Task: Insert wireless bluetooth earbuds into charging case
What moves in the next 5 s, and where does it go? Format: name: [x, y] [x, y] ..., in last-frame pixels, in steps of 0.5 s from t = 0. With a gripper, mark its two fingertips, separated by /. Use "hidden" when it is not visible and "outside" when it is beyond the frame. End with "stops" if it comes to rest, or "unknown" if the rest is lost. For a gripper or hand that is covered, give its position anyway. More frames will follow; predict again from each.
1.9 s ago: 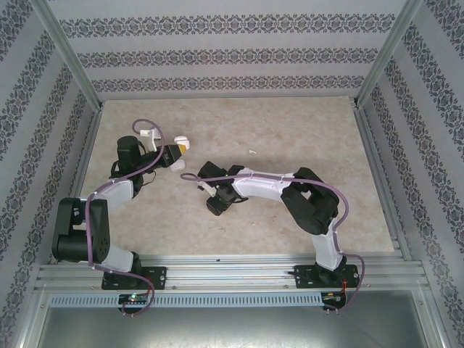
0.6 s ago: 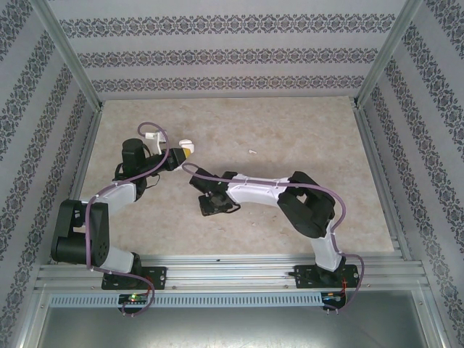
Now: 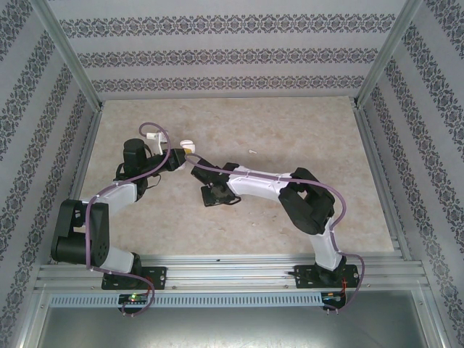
white earbud charging case: [188, 147] [188, 147] [191, 150] [204, 154] [221, 160] [234, 165] stops
robot's left gripper: [189, 151]/[190, 151] [189, 151]/[190, 151] [191, 152]/[193, 152] [202, 157]/[203, 158] [230, 171]/[231, 173] [234, 173]/[235, 175] [235, 172]/[236, 174] stops
robot's right gripper: [207, 200]/[216, 199] [210, 202]/[218, 200] [214, 200]/[216, 199] [233, 180]/[236, 180] [238, 158]/[240, 158] [230, 157]/[232, 156] [232, 160]/[234, 159] [232, 160]/[234, 159] [233, 161]/[234, 160] [231, 161]/[236, 160] [229, 160]/[236, 159]

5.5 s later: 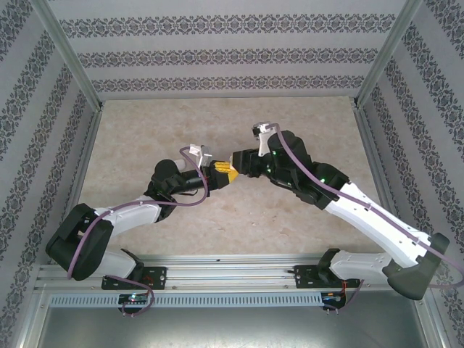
white earbud charging case: [236, 163] [226, 161] [220, 160] [212, 159] [212, 157] [210, 159] [210, 159] [214, 155] [220, 153] [224, 153] [224, 154]
white wireless earbud: hidden [223, 159] [217, 158] [209, 157] [209, 155] [207, 156] [207, 157] [212, 154] [218, 152] [221, 154] [222, 154]
white wireless earbud: hidden [252, 152] [252, 152] [252, 152] [254, 152] [253, 164] hidden hidden hidden hidden hidden
robot's left gripper: [237, 169]/[237, 171] [226, 166]/[227, 168] [220, 165]/[221, 167] [212, 164]/[213, 165] [212, 162]/[213, 163] [210, 163]/[211, 165] [209, 166]/[210, 168] [215, 160]/[216, 162] [222, 157]/[224, 160] [224, 159]/[226, 161] [225, 160]/[227, 162]
robot's right gripper: [232, 154]/[243, 152] [259, 146]/[271, 147] [251, 141]/[261, 141] [246, 146]/[254, 145] [248, 150]/[253, 149] [249, 159]/[251, 159] [245, 169]/[248, 169] [244, 149]/[247, 149] [238, 147]/[240, 147] [230, 145]/[232, 145] [226, 144]/[228, 145]

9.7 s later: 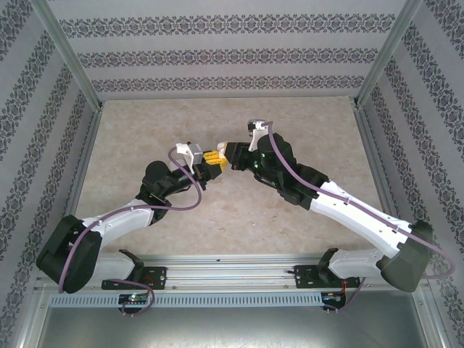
white earbud charging case: [224, 151] [225, 151] [225, 151] [225, 151] [224, 150] [229, 152] [235, 156] [237, 157] [236, 154] [230, 159] [227, 157]
robot's left gripper: [226, 156]/[227, 158] [226, 156]/[228, 159] [227, 157]/[228, 159] [226, 156]/[228, 158] [226, 155]/[228, 158] [229, 158]/[230, 161] [234, 160]/[235, 162] [237, 162]/[238, 164] [235, 157]/[236, 159] [228, 161]/[230, 162] [223, 160]/[225, 160]
robot's right gripper: [224, 145]/[227, 145] [225, 146]/[229, 146] [225, 146]/[230, 146] [224, 145]/[230, 145] [227, 146]/[234, 146] [242, 133]/[250, 134] [231, 138]/[235, 140] [231, 146]/[234, 148] [249, 144]/[256, 145] [270, 159]/[287, 159] [290, 159]/[315, 163]

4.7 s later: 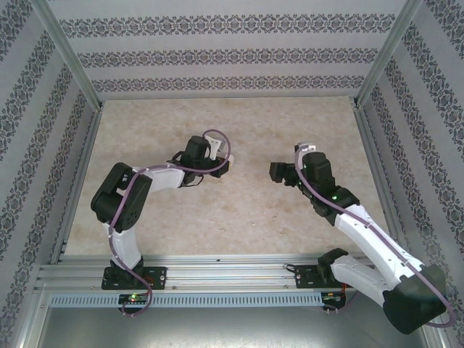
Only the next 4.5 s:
robot's left gripper: [228, 163]/[230, 163] [225, 156]/[227, 157] [223, 149]/[232, 152] [211, 119]/[225, 126] [156, 132]/[182, 139] [138, 163]/[164, 166] [143, 160]/[168, 165] [146, 166]/[170, 168] [144, 160]/[168, 163] [144, 160]/[168, 163]
robot's right gripper: [274, 162]/[297, 162] [293, 158]/[318, 163] [303, 153]/[328, 160] [315, 161]/[343, 168] [315, 169]/[341, 175] [306, 162]/[331, 165] [304, 156]/[328, 158] stops

